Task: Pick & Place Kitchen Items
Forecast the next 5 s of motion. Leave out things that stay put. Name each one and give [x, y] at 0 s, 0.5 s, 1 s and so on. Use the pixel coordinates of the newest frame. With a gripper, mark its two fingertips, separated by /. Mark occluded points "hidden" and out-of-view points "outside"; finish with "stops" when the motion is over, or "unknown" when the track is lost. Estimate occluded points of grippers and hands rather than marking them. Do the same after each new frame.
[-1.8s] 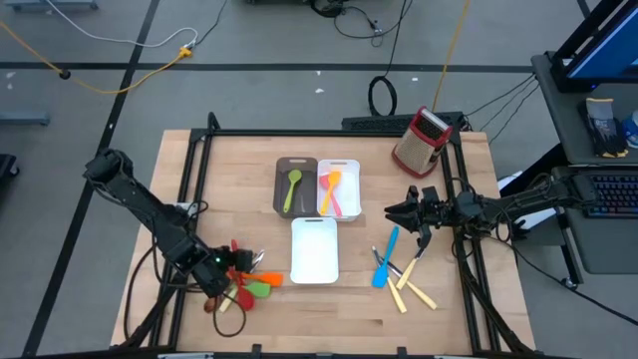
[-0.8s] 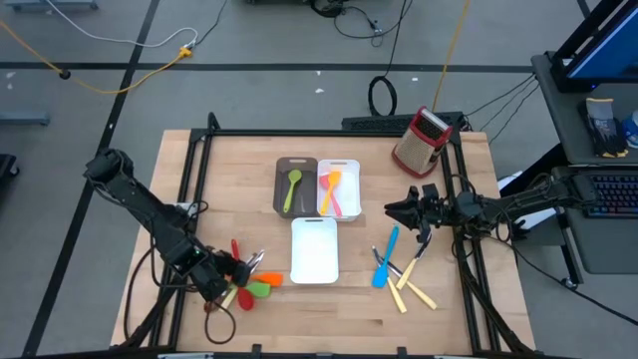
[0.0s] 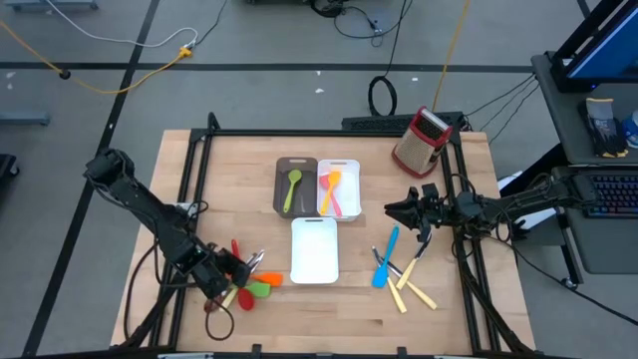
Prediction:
brown wooden spoon: [235, 280] [235, 280] [235, 280] [235, 282] [237, 280] [231, 282] [230, 285] [243, 267] [256, 247] [263, 233] [274, 225]
robot's left gripper: [251, 271]/[243, 265] [250, 272]/[242, 266] [252, 270]/[245, 265] [249, 267]/[248, 267] [252, 263]/[251, 262] [245, 263]/[244, 263] [241, 264]/[240, 264] [244, 246]/[243, 246] [255, 240]/[254, 241] [263, 234]/[263, 235] [270, 240]/[270, 240]

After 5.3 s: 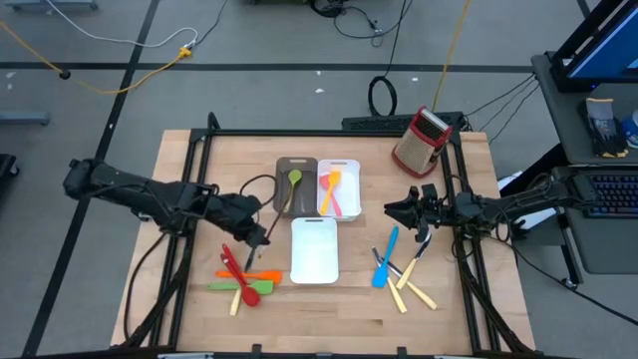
brown wooden spoon: [276, 220] [283, 205] [284, 191] [284, 183] [281, 188] [279, 190] [281, 192] stops
robot's left gripper: [269, 241]/[270, 242] [280, 224]/[281, 224] [275, 208]/[276, 209] [269, 199]/[270, 200] [261, 208]/[262, 208] [262, 208]/[263, 208] [266, 206]/[267, 207] [271, 213]/[272, 214] [272, 212]/[277, 213] [273, 210]/[283, 212] [261, 208]/[268, 211]

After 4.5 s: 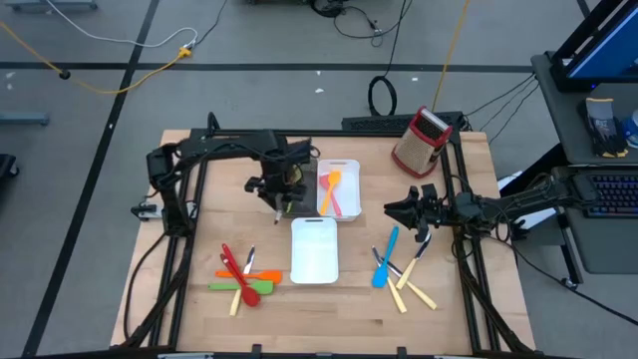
robot's left gripper: [273, 210]/[283, 212] [261, 208]/[268, 211] [250, 233]/[254, 240] [246, 249]/[248, 258] [246, 245]/[247, 254] [230, 253]/[229, 262] [230, 266]/[229, 274] [231, 267]/[229, 275] [234, 265]/[231, 272] [236, 264]/[234, 272] [240, 277]/[236, 284]

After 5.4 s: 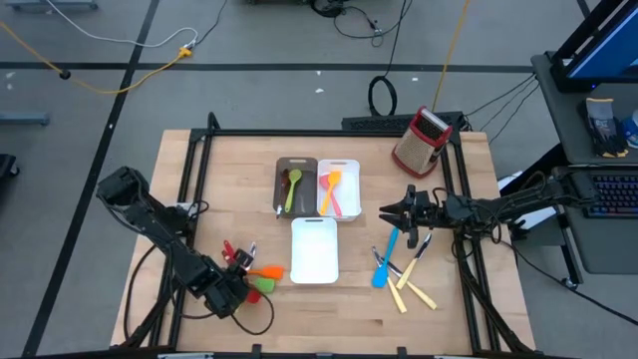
red spoon: [240, 278] [240, 278] [238, 278] [237, 278] [241, 274] [266, 268] [282, 267] stops
robot's left gripper: [246, 280]/[241, 286] [244, 281]/[241, 286] [243, 283]/[242, 285] [241, 282]/[240, 283] [239, 274]/[239, 275] [262, 256]/[262, 256] [275, 236]/[275, 236] [279, 257]/[279, 263] [274, 254]/[276, 270] [282, 256]/[283, 273] [280, 254]/[281, 270]

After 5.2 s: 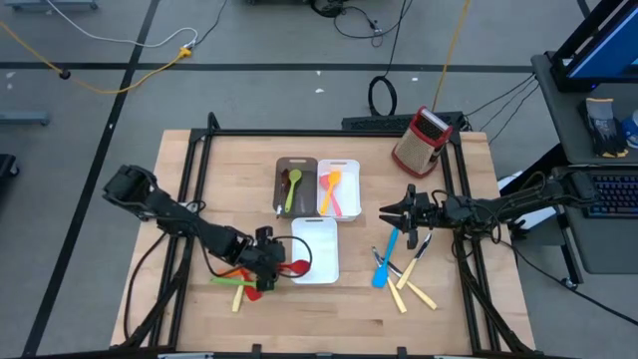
red spoon: [281, 266] [282, 263] [277, 242] [280, 219] [286, 199] [296, 190] [300, 185] [303, 188] stops
robot's left gripper: [284, 255]/[285, 270] [287, 265]/[287, 268] [280, 252]/[280, 253] [286, 230]/[287, 230] [295, 202]/[296, 201] [300, 195]/[302, 195] [298, 191]/[299, 191] [295, 190]/[302, 189] [285, 192]/[292, 192] [277, 238]/[281, 242] [243, 260]/[246, 267]

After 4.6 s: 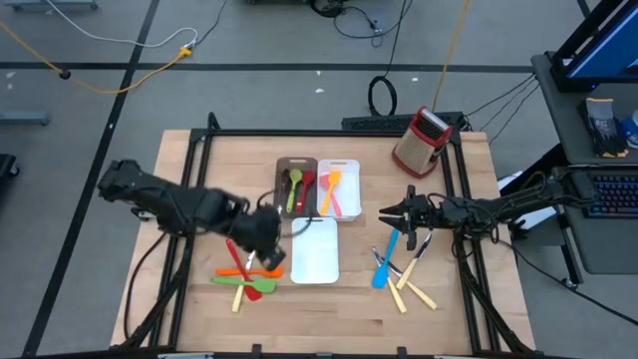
green spatula: [244, 283] [244, 283] [244, 283] [244, 283] [244, 283] [244, 282] [244, 283] [245, 284] [243, 279] [256, 260] [292, 222]
robot's left gripper: [273, 247]/[277, 252] [241, 264]/[243, 272] [223, 279]/[225, 294] [224, 277]/[224, 291] [232, 281]/[231, 295] [234, 278]/[234, 292] [232, 284]/[232, 286] [230, 285]/[230, 286] [229, 286]/[229, 286] [246, 272]/[246, 272] [287, 235]/[287, 235]

